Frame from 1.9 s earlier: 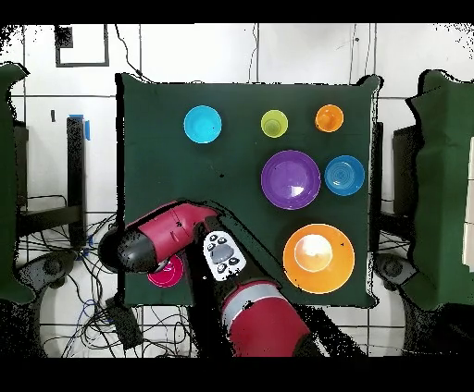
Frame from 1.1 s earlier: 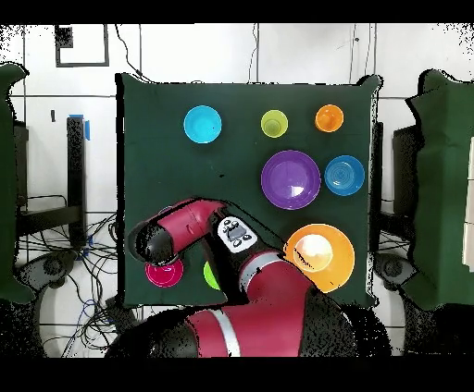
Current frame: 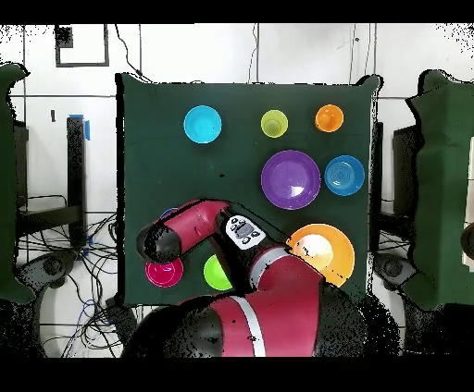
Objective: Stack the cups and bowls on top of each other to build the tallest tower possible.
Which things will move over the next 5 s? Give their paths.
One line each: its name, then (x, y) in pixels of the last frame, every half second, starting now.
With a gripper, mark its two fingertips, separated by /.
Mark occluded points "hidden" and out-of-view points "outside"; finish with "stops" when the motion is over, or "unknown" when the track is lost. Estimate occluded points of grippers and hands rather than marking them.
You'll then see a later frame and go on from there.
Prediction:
gripper: (157, 236)/(169, 230) (149, 235)/(164, 229) (131, 238)/(147, 231) (149, 217)/(165, 211) (180, 209)/(195, 205) (200, 191)/(216, 188) (177, 181)/(194, 178) (183, 166)/(199, 162) (207, 159)/(222, 157) (214, 156)/(229, 154) (225, 145)/(240, 142)

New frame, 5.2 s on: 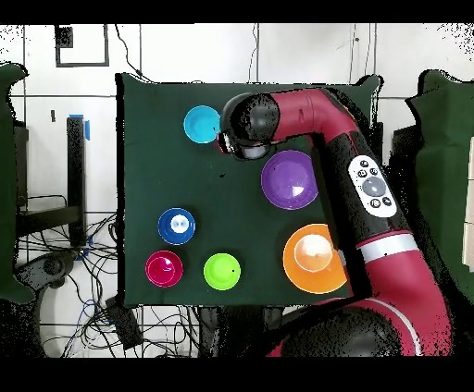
gripper: (231, 146)/(245, 142) (250, 141)/(264, 136) (264, 133)/(279, 128) (284, 136)/(299, 132) (293, 145)/(308, 141) (280, 153)/(295, 148) (263, 161)/(277, 155) (256, 168)/(269, 162) (252, 173)/(265, 167) (243, 174)/(255, 167) (234, 180)/(246, 173)

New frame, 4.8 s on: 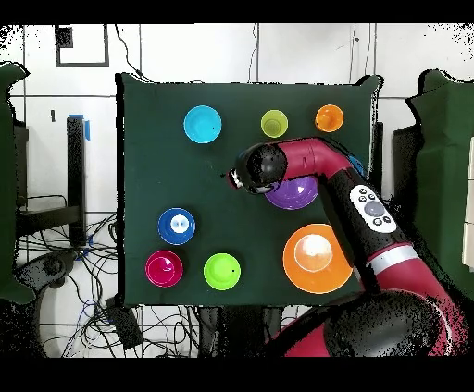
gripper: (236, 178)/(248, 172) (234, 180)/(246, 174) (244, 173)/(256, 166) (253, 163)/(266, 156) (251, 165)/(263, 159) (254, 168)/(266, 162) (256, 160)/(268, 153) (255, 156)/(267, 150) (254, 161)/(267, 155) (260, 162)/(272, 155) (268, 161)/(281, 154)

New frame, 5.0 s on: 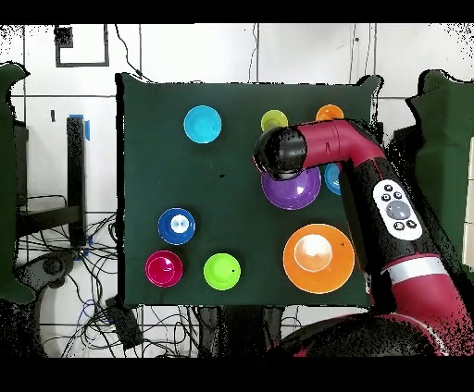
purple bowl: (290, 180) (290, 180) (290, 180) (290, 180) (290, 180) (287, 181) (274, 190) (270, 192) (270, 192) (272, 193) (275, 194)
gripper: (268, 161)/(281, 154) (273, 167)/(286, 160) (273, 180)/(285, 173) (269, 191)/(282, 184) (263, 199)/(275, 192) (254, 200)/(266, 193) (247, 201)/(258, 194) (253, 194)/(253, 194) (253, 194)/(253, 194) (253, 194)/(253, 194) (252, 190)/(252, 190)

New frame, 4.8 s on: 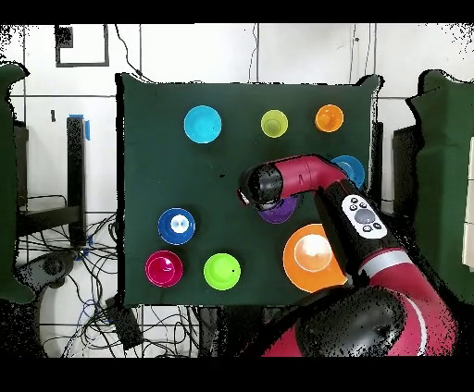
purple bowl: (275, 194) (275, 193) (274, 193) (277, 195) (278, 197) (276, 197) (276, 197) (278, 198) (283, 202) stops
gripper: (253, 192)/(253, 192) (250, 189)/(250, 189) (247, 188)/(247, 188) (246, 189)/(248, 188) (244, 187)/(255, 180) (240, 183)/(252, 175) (237, 185)/(249, 178) (241, 186)/(252, 179) (249, 187)/(261, 180) (252, 190)/(265, 183) (249, 195)/(261, 188)

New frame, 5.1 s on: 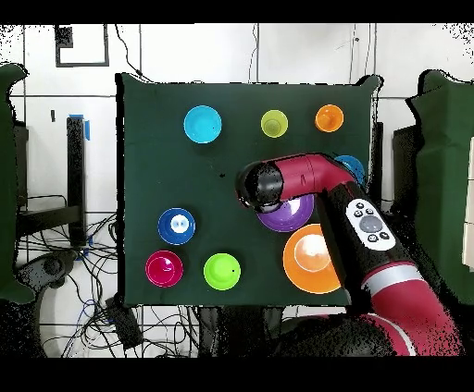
purple bowl: (284, 203) (284, 203) (284, 203) (284, 203) (284, 203) (284, 203) (283, 204) (270, 209) (281, 190) stops
gripper: (250, 196)/(262, 189) (254, 197)/(266, 190) (266, 206)/(279, 201) (270, 207)/(284, 205) (263, 217)/(277, 216) (254, 226)/(267, 224) (249, 230)/(263, 228) (242, 231)/(255, 229) (242, 231)/(255, 229) (247, 222)/(260, 220) (249, 215)/(262, 213)

